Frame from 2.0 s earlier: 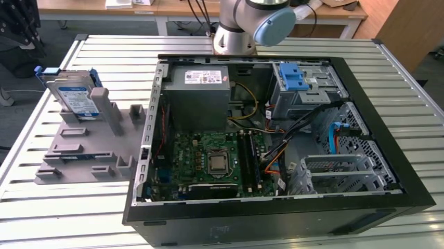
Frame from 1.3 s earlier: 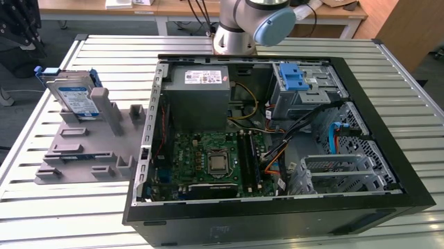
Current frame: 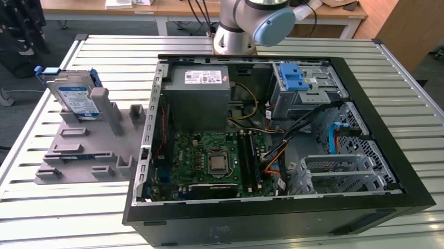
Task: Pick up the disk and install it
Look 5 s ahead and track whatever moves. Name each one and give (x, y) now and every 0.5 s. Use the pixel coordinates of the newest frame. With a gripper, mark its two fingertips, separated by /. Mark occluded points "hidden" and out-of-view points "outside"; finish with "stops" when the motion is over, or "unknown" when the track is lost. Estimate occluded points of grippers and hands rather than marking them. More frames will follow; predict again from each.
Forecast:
black two-finger gripper: (38, 63)/(48, 52) (39, 66)/(49, 54) (40, 69)/(51, 56) (42, 73)/(53, 59) (42, 74)/(54, 60) (43, 74)/(54, 61) (43, 75)/(55, 62) (44, 77)/(55, 63) (45, 79)/(56, 65) stops

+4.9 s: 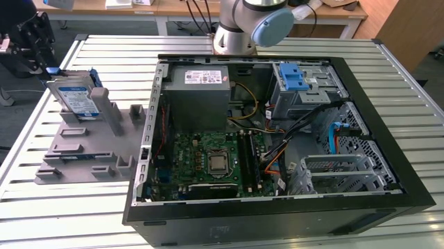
black two-finger gripper: (47, 80)/(57, 67) (47, 80)/(57, 67) (47, 80)/(57, 67) (48, 81)/(57, 68) (49, 82)/(58, 69) (50, 83)/(59, 70) (52, 85)/(60, 72) (52, 86)/(61, 73) stops

